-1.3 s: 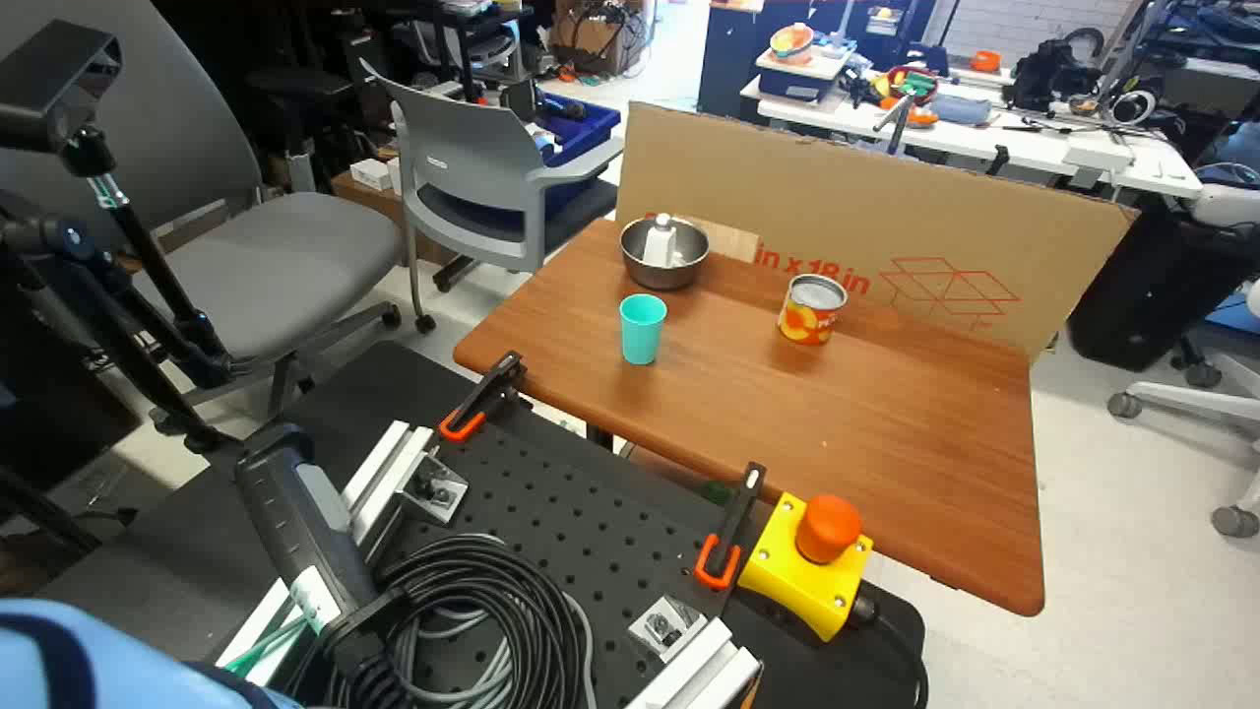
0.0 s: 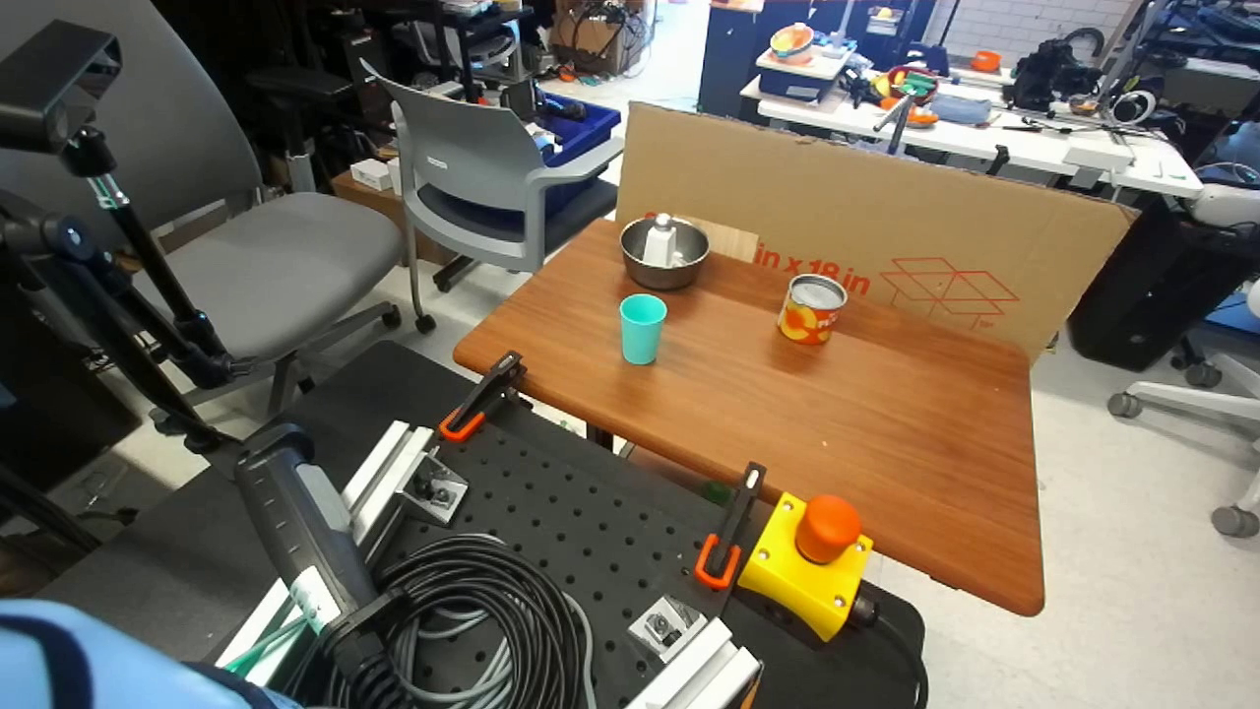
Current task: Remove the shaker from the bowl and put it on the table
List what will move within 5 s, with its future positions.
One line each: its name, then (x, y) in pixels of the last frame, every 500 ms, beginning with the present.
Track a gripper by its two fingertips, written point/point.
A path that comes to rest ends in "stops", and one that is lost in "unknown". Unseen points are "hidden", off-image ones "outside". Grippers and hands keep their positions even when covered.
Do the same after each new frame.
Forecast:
white shaker with silver cap: (661, 242) (661, 242) (661, 242) (661, 242) (661, 242) (661, 242) (661, 242) (664, 240) (676, 206) (704, 138) (817, 201)
gripper: outside (719, 24)/(620, 14) (692, 121)/(618, 102) (692, 167)/(626, 146) (698, 195)/(636, 175) (695, 223)/(636, 204) (690, 233)/(640, 218) (676, 238)/(656, 232) (674, 197)/(653, 193) (719, 121)/(694, 115) (841, 191)/(816, 179)

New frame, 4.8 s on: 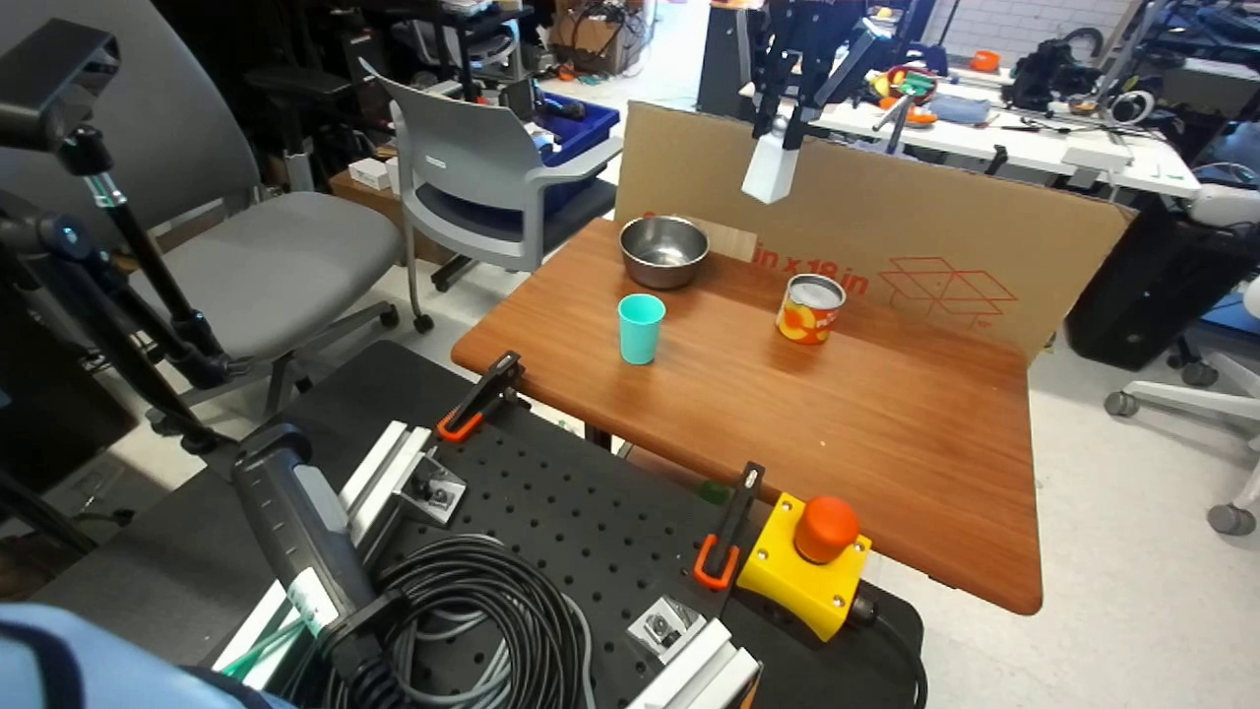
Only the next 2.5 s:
white shaker with silver cap: (772, 162) (871, 254) (904, 300) (908, 325) stops
gripper: (790, 149)/(764, 140) (905, 251)/(883, 237) (910, 312)/(895, 297) (914, 328)/(903, 314) (917, 314)/(892, 284) (911, 197)/(853, 163)

